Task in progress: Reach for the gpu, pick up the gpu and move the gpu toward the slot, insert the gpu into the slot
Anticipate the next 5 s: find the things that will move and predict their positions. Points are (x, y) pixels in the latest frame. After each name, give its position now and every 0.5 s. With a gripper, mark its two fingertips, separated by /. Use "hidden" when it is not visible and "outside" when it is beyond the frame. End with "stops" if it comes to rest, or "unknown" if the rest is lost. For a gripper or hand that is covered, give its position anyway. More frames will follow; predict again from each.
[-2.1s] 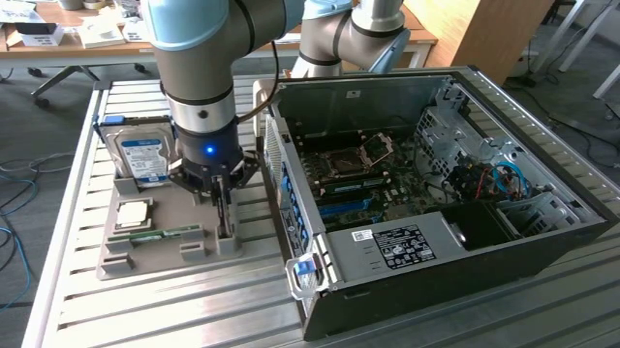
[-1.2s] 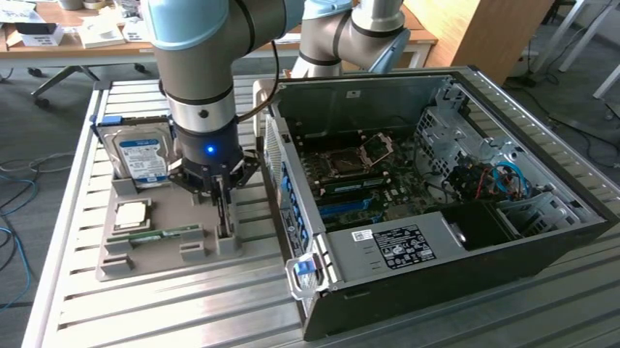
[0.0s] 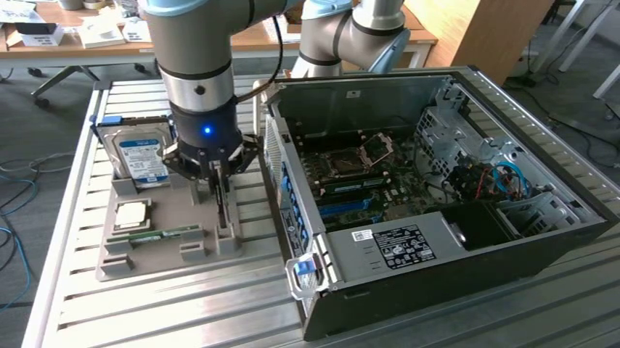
graphics card: (220, 188) (219, 180) (217, 172) (215, 162) (214, 151) (212, 140) (211, 130) (210, 121) (208, 114) (207, 108) (207, 107)
gripper: (225, 189)/(214, 191) (224, 182)/(213, 184) (223, 174)/(211, 176) (221, 164)/(210, 166) (220, 153)/(208, 155) (219, 142)/(206, 143) (217, 132)/(204, 133) (216, 123)/(203, 124) (215, 116)/(202, 118) (215, 111)/(201, 112) (215, 110)/(201, 111)

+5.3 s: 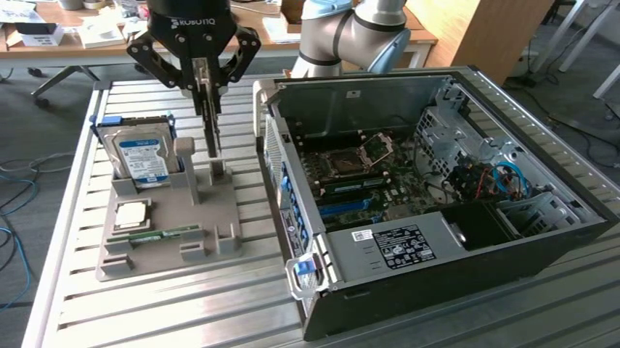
graphics card: (207, 106) (211, 106) (218, 105) (229, 104) (241, 103) (256, 102) (269, 100) (282, 99) (294, 99) (319, 97) (341, 95)
gripper: (215, 110)/(201, 111) (217, 110)/(203, 111) (224, 109)/(211, 111) (235, 108)/(221, 110) (247, 107)/(233, 109) (260, 106)/(247, 107) (273, 105)/(260, 106) (284, 104)/(271, 105) (294, 103)/(282, 104) (326, 101)/(315, 102) (343, 99)/(332, 100)

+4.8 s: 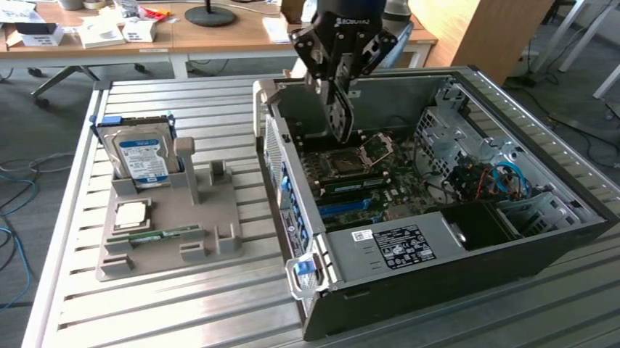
graphics card: (336, 96) (347, 94) (359, 93) (369, 91) (380, 90) (389, 89) (398, 88) (406, 86) (413, 85) (422, 84) (429, 83)
gripper: (339, 99)/(327, 101) (350, 99)/(339, 100) (361, 98)/(350, 99) (371, 97)/(361, 98) (382, 96)/(371, 97) (392, 95)/(382, 96) (401, 94)/(391, 95) (410, 94)/(401, 94) (420, 93)/(410, 94) (429, 92)/(419, 93) (437, 91)/(428, 92)

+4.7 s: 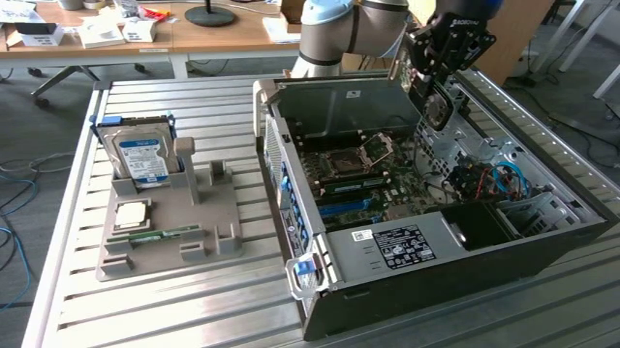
graphics card: (425, 84) (432, 83) (435, 82) (436, 82) (437, 82) (439, 84) (441, 85) (442, 86) (442, 87) stops
gripper: (432, 92)/(423, 93) (440, 91)/(431, 92) (443, 91)/(434, 92) (444, 91)/(435, 92) (445, 92)/(436, 92) (448, 93)/(439, 94) (450, 95)/(441, 96) (452, 96)/(442, 97) (451, 96)/(442, 97) stops

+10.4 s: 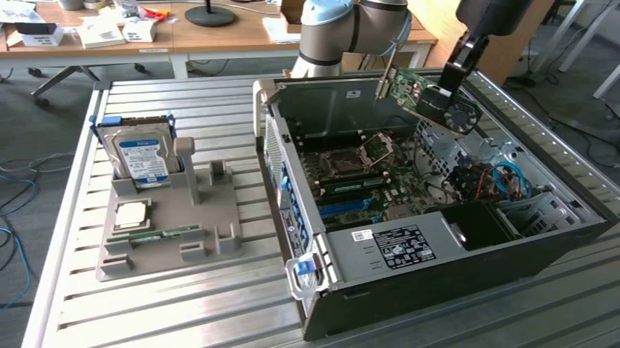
graphics card: (429, 96) (428, 97) (427, 98) (425, 100) (424, 101) (423, 102) stops

